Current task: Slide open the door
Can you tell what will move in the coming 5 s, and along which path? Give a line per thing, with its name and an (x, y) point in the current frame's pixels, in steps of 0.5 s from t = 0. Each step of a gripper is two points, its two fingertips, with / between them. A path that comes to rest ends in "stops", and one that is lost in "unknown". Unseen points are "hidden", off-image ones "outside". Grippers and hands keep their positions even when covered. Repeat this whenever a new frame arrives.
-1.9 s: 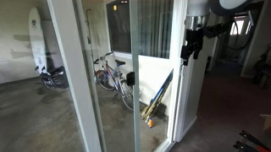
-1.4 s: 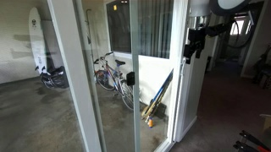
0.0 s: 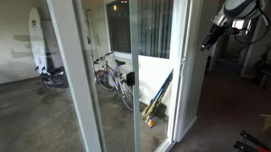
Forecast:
gripper: (207, 50)/(202, 51) (208, 49)/(202, 51) (204, 50)/(201, 49) (196, 48)/(194, 48) (192, 54)/(189, 55) (190, 57)/(187, 57) (189, 58)/(187, 58) (186, 60)/(185, 61) (184, 60)/(183, 61) (184, 60)/(182, 63) (183, 61)/(181, 64)

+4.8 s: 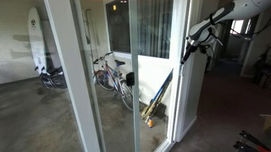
white-framed sliding glass door: (122, 72) (115, 72) (106, 72) (91, 72) (83, 74) (83, 74) (82, 74) (81, 74) (80, 74) (79, 75) (78, 75)
gripper: (183, 60)/(182, 64) (182, 61)/(180, 65) (179, 62)/(177, 66) (175, 64)/(173, 68) (171, 66)/(169, 70) (170, 67)/(168, 70) (170, 67)/(168, 70) (170, 66)/(167, 70) (170, 66)/(167, 70) (169, 66)/(166, 71) (168, 67)/(165, 71)

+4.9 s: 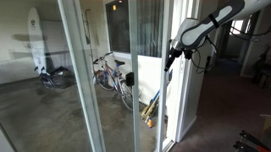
white-framed sliding glass door: (78, 75) (77, 75) (75, 76) (73, 76) (71, 76) (69, 77) (67, 77) (65, 77) (64, 78) stops
gripper: (169, 67)/(166, 71) (167, 67)/(164, 72) (166, 67)/(162, 73) (163, 68)/(159, 74) (159, 69)/(154, 77) (152, 71)/(146, 80) (145, 73)/(138, 84) (138, 75)/(130, 87) (137, 75)/(129, 88) (137, 75)/(128, 88) (135, 76)/(125, 88)

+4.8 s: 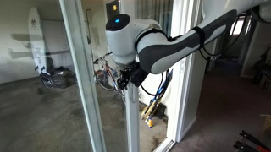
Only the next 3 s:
gripper: (136, 76)/(126, 87) (132, 77)/(122, 89) (127, 86)/(114, 103) (140, 101)/(125, 118) (147, 101)/(134, 113) (154, 102)/(141, 112) unknown

